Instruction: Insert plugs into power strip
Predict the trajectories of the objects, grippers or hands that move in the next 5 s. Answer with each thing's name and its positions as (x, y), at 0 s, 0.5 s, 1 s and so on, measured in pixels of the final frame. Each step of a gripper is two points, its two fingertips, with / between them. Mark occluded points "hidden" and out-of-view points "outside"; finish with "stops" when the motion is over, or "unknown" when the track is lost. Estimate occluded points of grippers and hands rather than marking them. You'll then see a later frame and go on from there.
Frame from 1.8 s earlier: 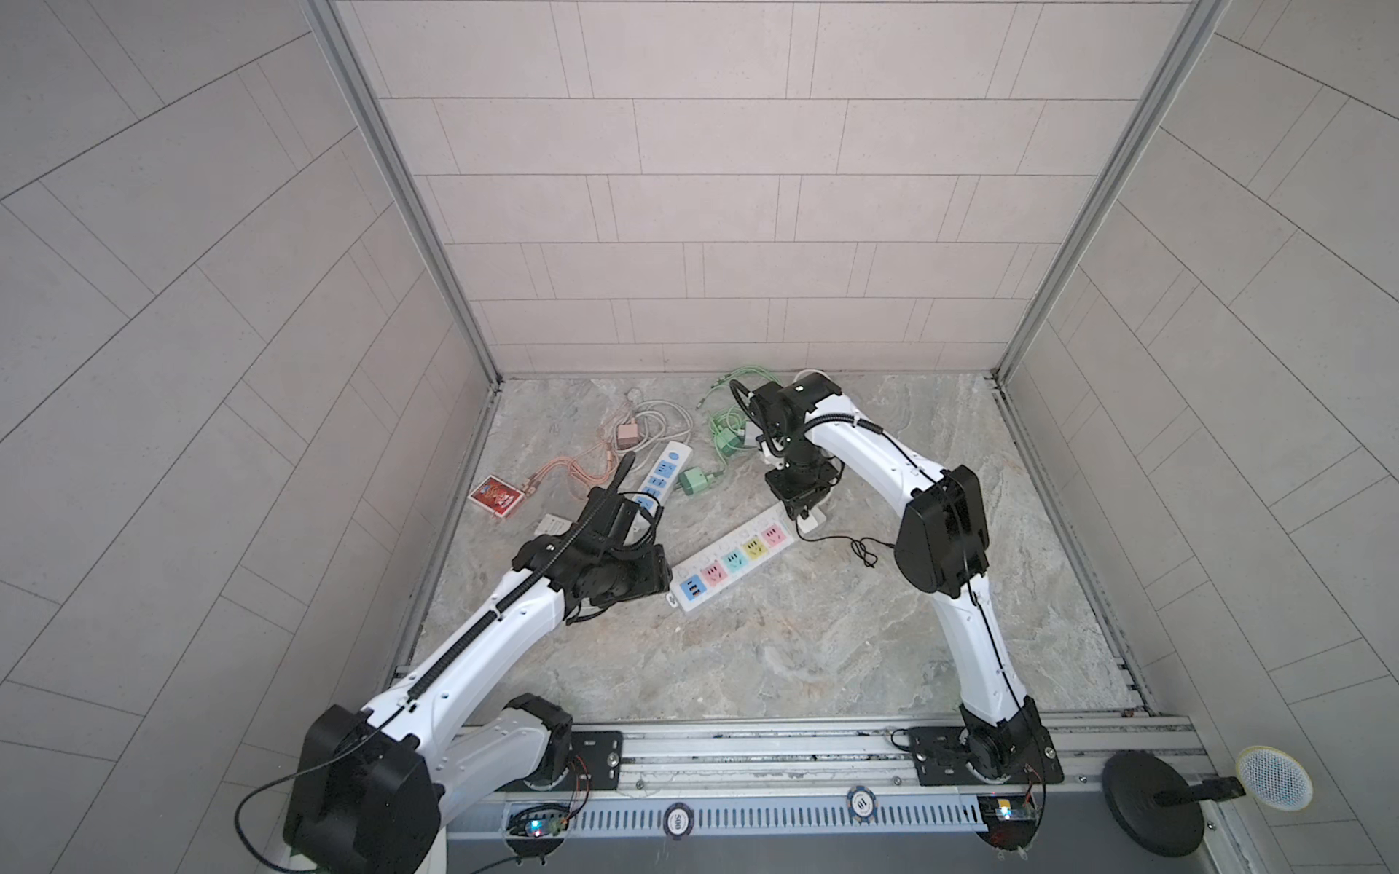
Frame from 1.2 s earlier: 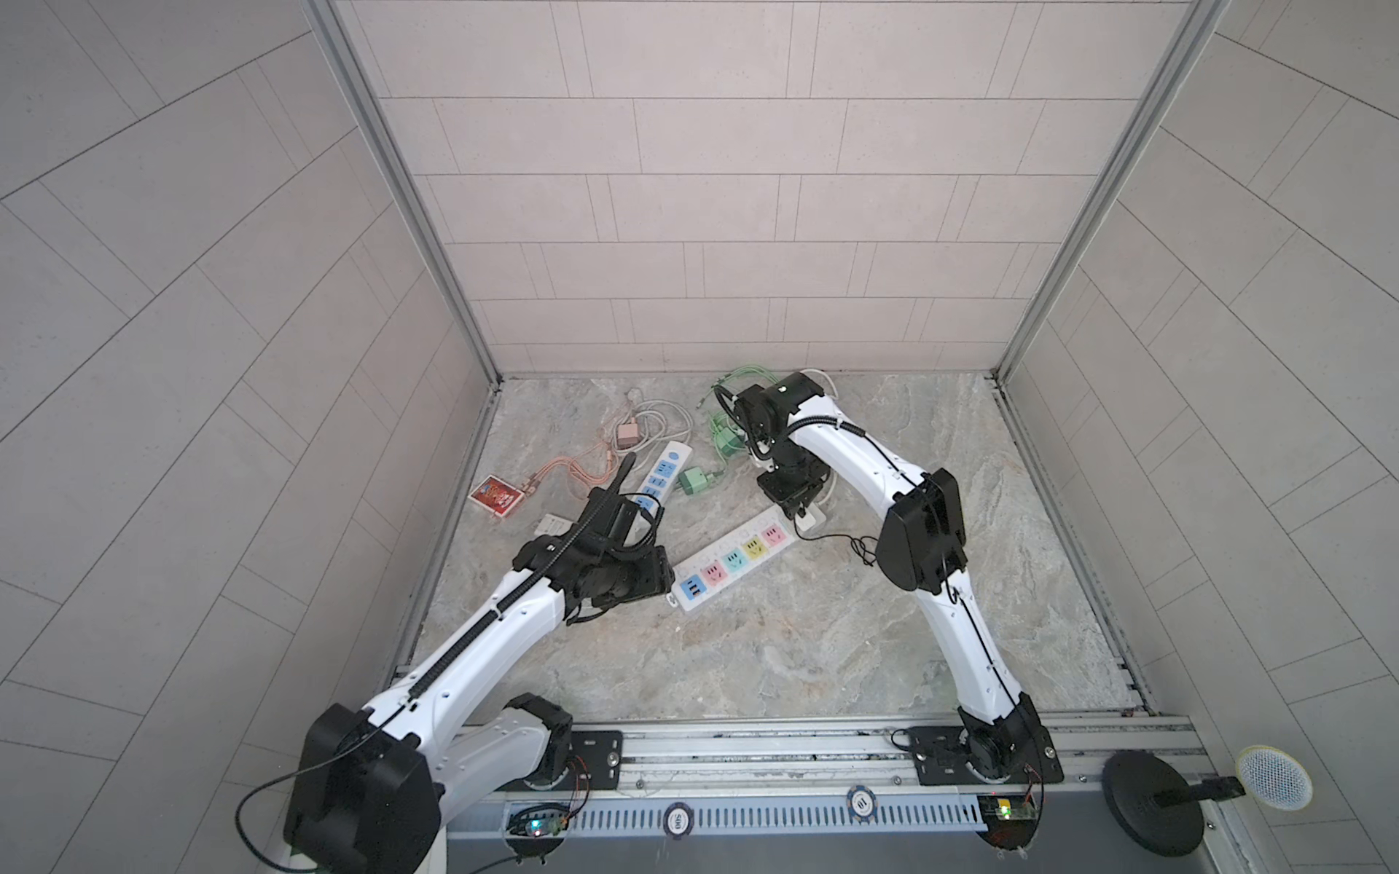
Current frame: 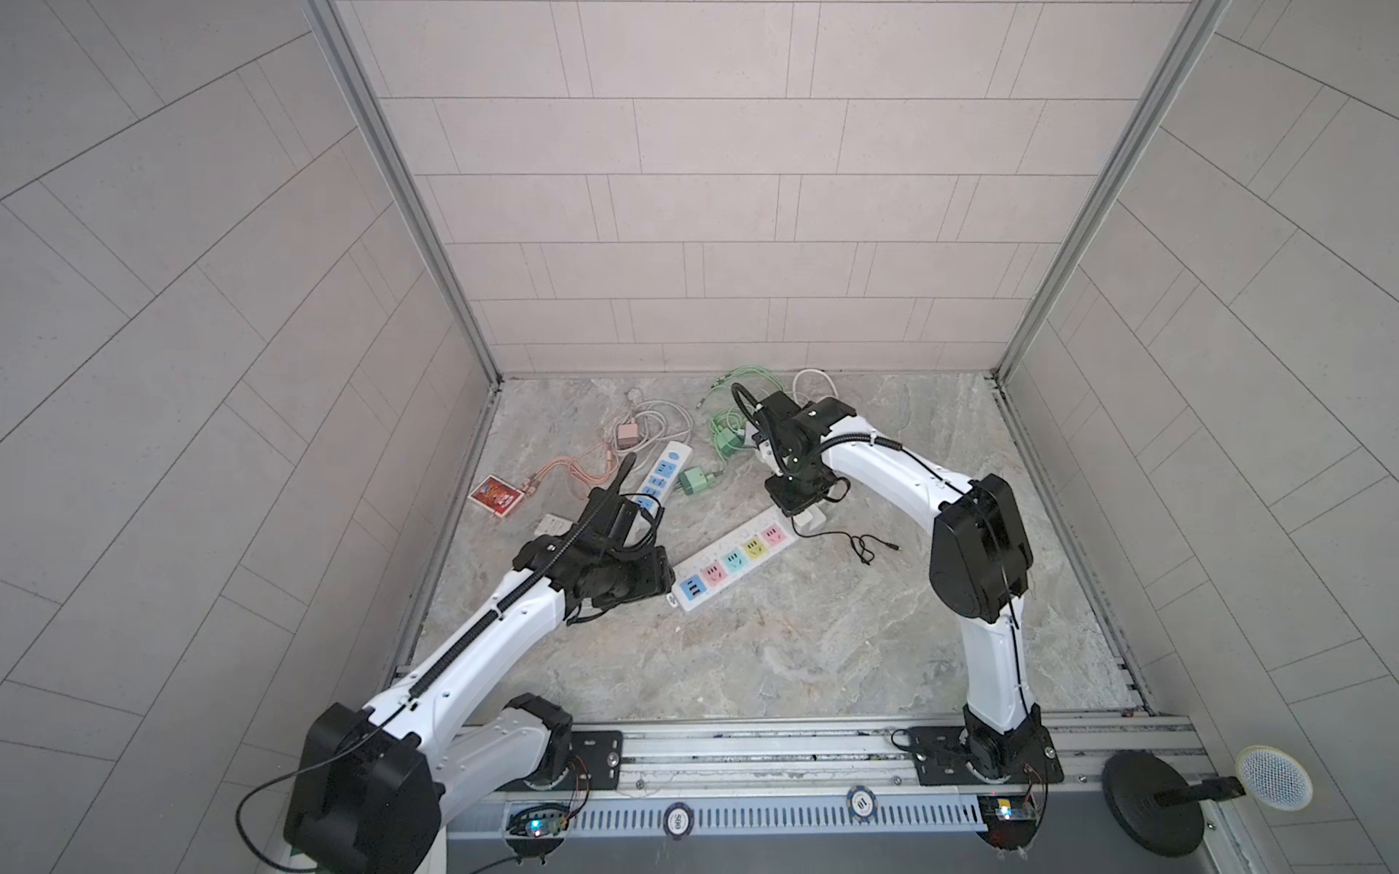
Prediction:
left gripper: (669, 568)/(671, 583) (679, 540)/(679, 557) (689, 513)/(686, 530) (708, 480)/(704, 497) (743, 437)/(742, 454) (762, 421)/(760, 437) (770, 431)/(766, 449) (776, 446)/(769, 468) (767, 443)/(762, 466) stops
right gripper: (783, 513)/(800, 509) (781, 508)/(798, 506) (779, 503)/(797, 502) (786, 496)/(801, 496) (814, 485)/(825, 490) (825, 497)/(836, 505) stops

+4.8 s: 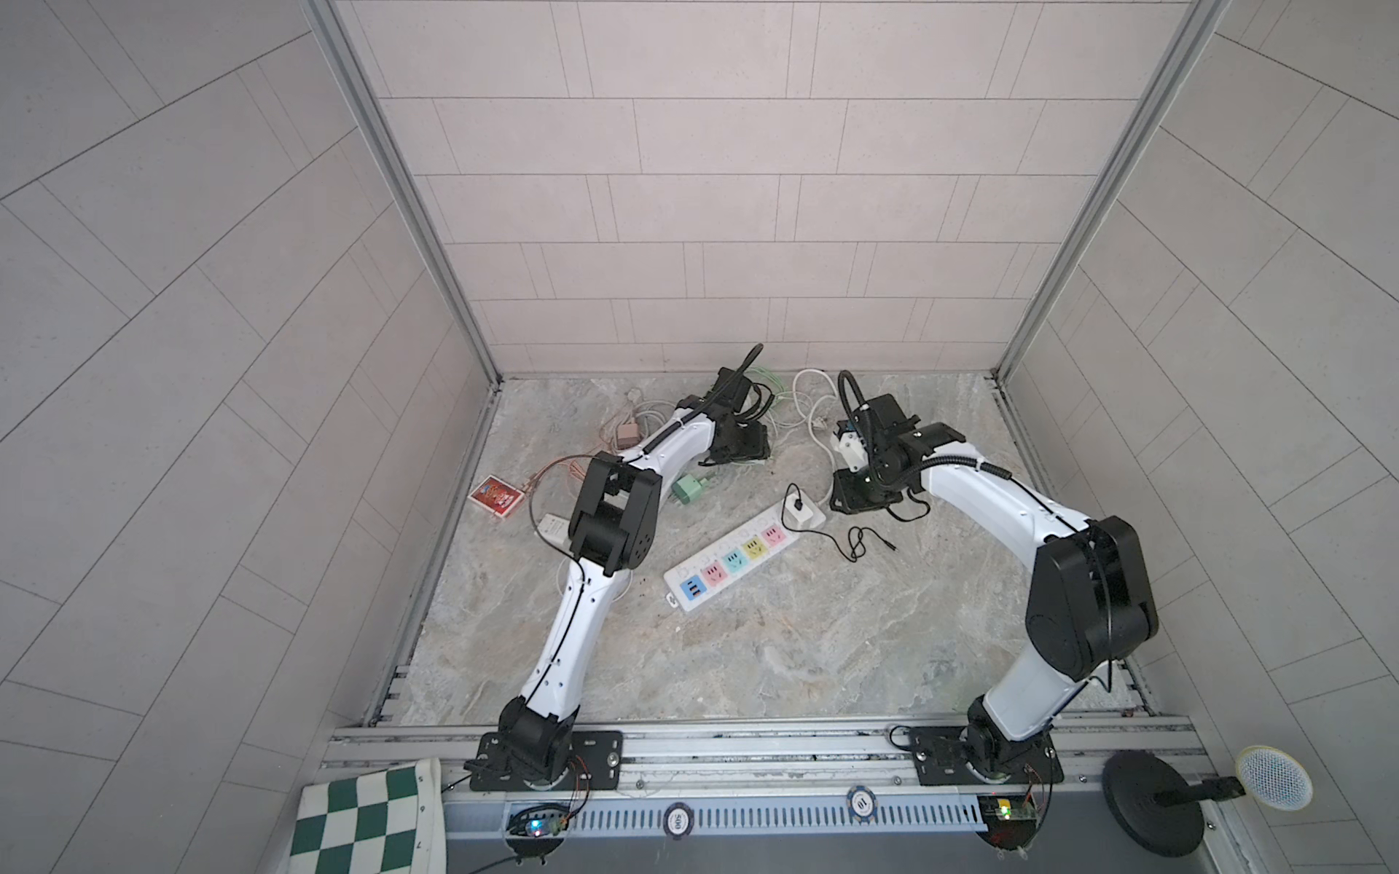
pale lavender charger plug: hidden hidden (737, 479) (715, 540) (722, 572) (732, 570) (737, 568) (738, 558) (736, 551) (732, 551) hidden
left gripper: (767, 437)/(765, 457) (762, 444)/(756, 460) (744, 470)/(734, 487) (722, 531)/(708, 551) (730, 564)/(715, 583) (740, 562)/(724, 581) (743, 558)/(730, 580) (736, 548)/(732, 574) (724, 546)/(728, 569) (723, 547)/(725, 567) (737, 545)/(734, 564)
right gripper: (831, 505)/(842, 513) (831, 500)/(842, 509) (829, 494)/(839, 503) (824, 492)/(834, 501) (826, 502)/(834, 510) (833, 510)/(842, 518) (833, 515)/(842, 524) (804, 528)/(814, 538) (758, 539)/(769, 550) (747, 541)/(755, 551) (749, 549)/(758, 559)

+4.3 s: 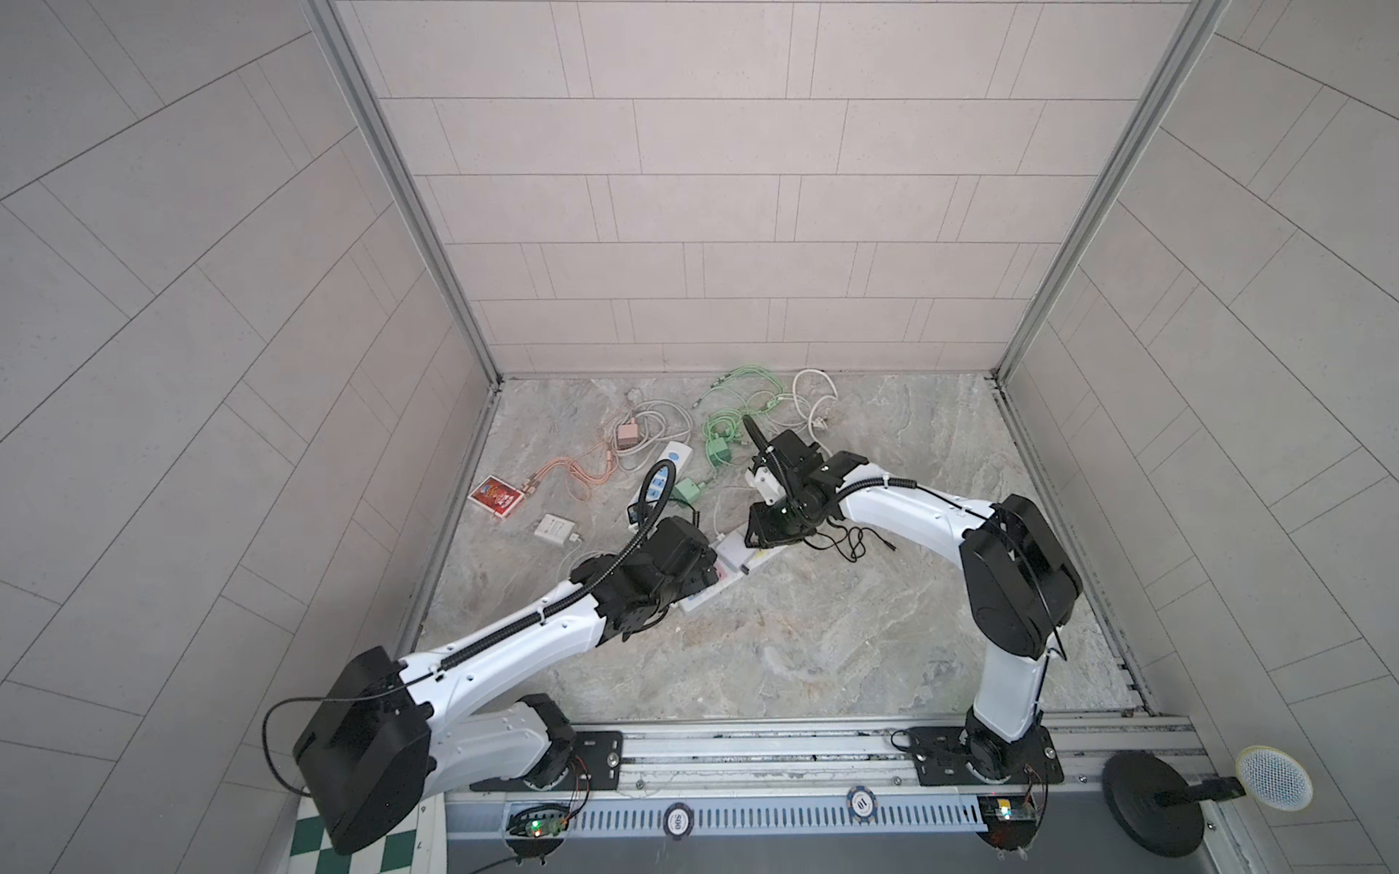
pale lavender charger plug: (732, 551) hidden hidden hidden hidden hidden hidden (772, 516) (776, 514) stops
left gripper: (717, 548)/(721, 568) (731, 546)/(731, 565) (745, 543)/(740, 562) (760, 537)/(750, 557) (766, 530)/(754, 553) (769, 524)/(756, 551) (760, 515)/(749, 541) (774, 506)/(767, 530) (779, 506)/(778, 529) stops
right gripper: (745, 538)/(754, 548) (748, 546)/(757, 556) (751, 554)/(760, 563) (782, 554)/(789, 563) (807, 548)/(813, 557) (826, 542)/(831, 551) (819, 529)/(823, 537) (806, 504)/(809, 513) stops

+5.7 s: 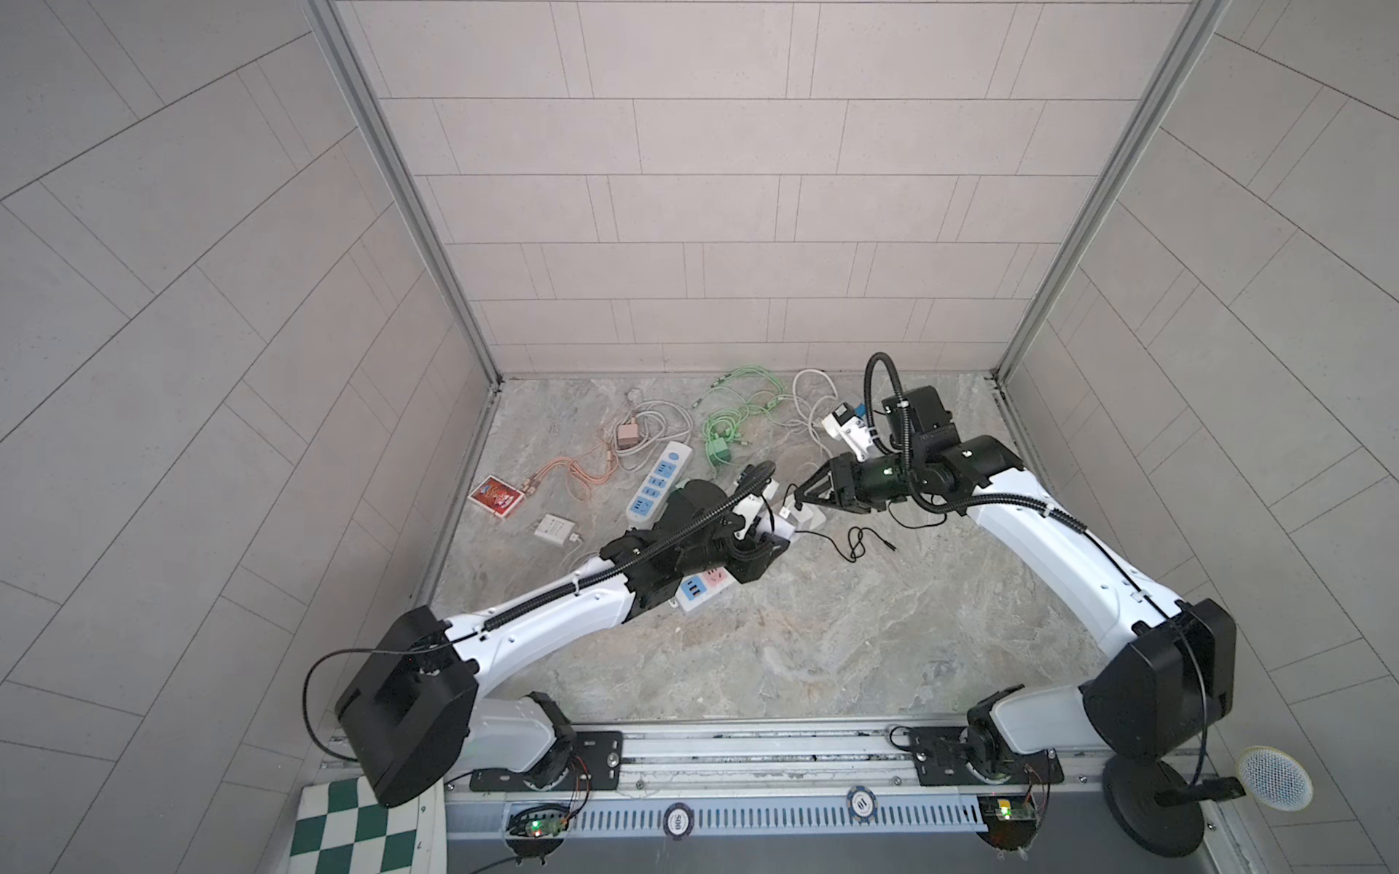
right gripper: (794, 492)/(798, 500) (788, 502)/(794, 512) (783, 513)/(791, 524) (780, 520)/(789, 529) (783, 522)/(791, 533) (789, 522)/(798, 533) (789, 522)/(798, 533) (789, 513)/(798, 524) stops

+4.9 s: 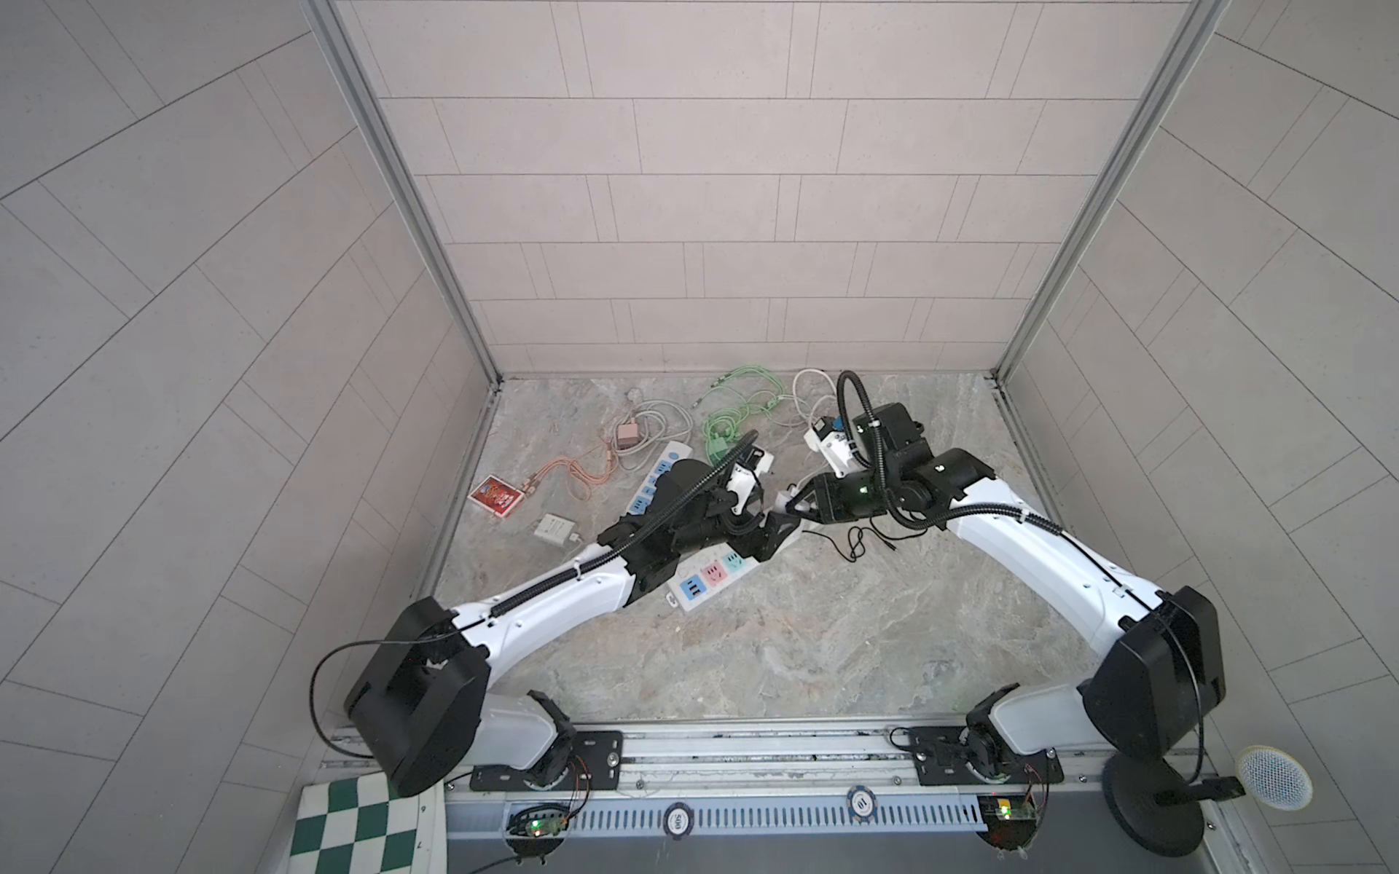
pale lavender charger plug: (789, 503) (778, 527) (776, 524) (776, 524) (774, 524) (774, 524) (780, 529) stops
left gripper: (780, 505)/(798, 520) (730, 503)/(732, 513) (719, 509)/(724, 520) (715, 513)/(721, 522) (715, 513)/(724, 522) (717, 513)/(724, 522) (717, 513)/(726, 520) (715, 511)/(724, 520) (713, 509)/(722, 518) (695, 497)/(697, 516) (700, 493)/(687, 510)
right gripper: (785, 505)/(794, 516) (776, 520)/(787, 533) (772, 518)/(783, 533) (772, 520)/(785, 535) (767, 520)/(783, 535) (767, 520)/(783, 538) (776, 527)/(789, 544) (774, 524)/(787, 542) (774, 528)/(787, 546) (776, 527)/(790, 545) (783, 518)/(797, 537)

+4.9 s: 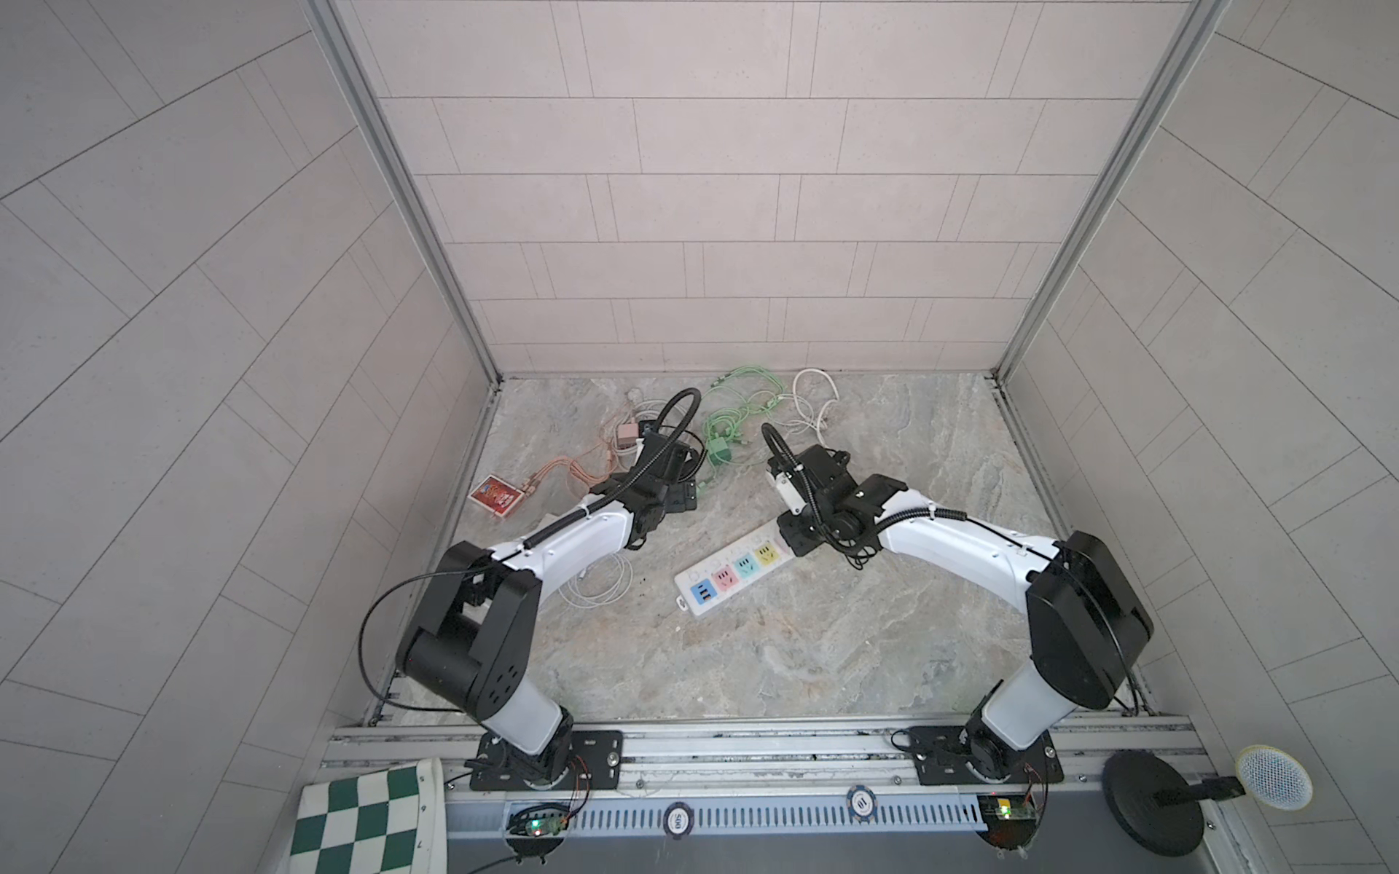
left gripper: (695, 492)/(682, 509) (719, 498)/(708, 516) (719, 500)/(708, 518) (722, 496)/(708, 514) (724, 499)/(711, 516) (726, 495)/(716, 513) (728, 470)/(735, 486) (734, 480)/(749, 493) (741, 485)/(756, 496) stops
right gripper: (776, 520)/(791, 540) (809, 511)/(820, 527) (822, 520)/(833, 535) (822, 520)/(833, 535) (824, 517)/(835, 533) (824, 511)/(834, 526) (815, 489)/(820, 501) (779, 479)/(783, 488) (756, 474)/(762, 485) (738, 476)/(750, 489) (740, 481)/(750, 495)

